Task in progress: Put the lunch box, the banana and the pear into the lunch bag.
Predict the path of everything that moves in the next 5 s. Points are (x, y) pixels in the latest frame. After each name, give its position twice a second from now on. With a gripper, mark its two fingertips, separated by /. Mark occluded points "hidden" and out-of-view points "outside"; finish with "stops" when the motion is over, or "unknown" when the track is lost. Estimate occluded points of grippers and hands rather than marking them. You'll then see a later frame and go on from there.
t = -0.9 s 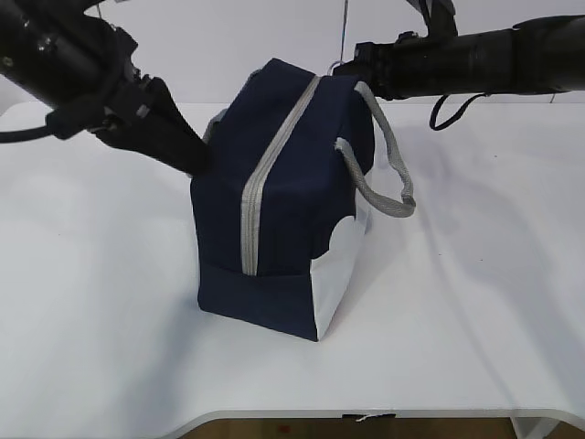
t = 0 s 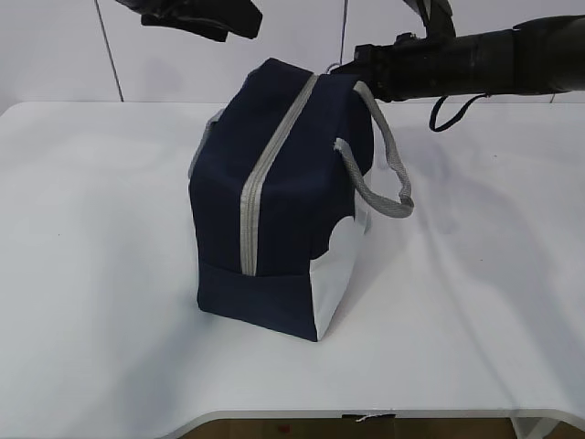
navy and white lunch bag: (286, 198) (286, 198) (287, 198) (287, 196) (282, 179) (266, 162) (264, 160) (260, 169) (253, 179) (240, 183) (223, 181)
robot's left gripper: (232, 30)/(259, 27) (265, 53)/(288, 49) (281, 68)/(294, 64) (287, 67)/(288, 67) (283, 37)/(284, 36) (278, 19)/(279, 19) (278, 19)/(279, 19) (277, 28)/(278, 28) (267, 54)/(277, 54) (236, 65)/(262, 71) outside
robot's right gripper: (335, 79)/(335, 79) (335, 80)/(335, 80) (335, 80)/(335, 80) (335, 80)/(336, 80) (333, 74)/(333, 74) (330, 78)/(331, 78) (316, 64)/(331, 73) outside outside outside outside

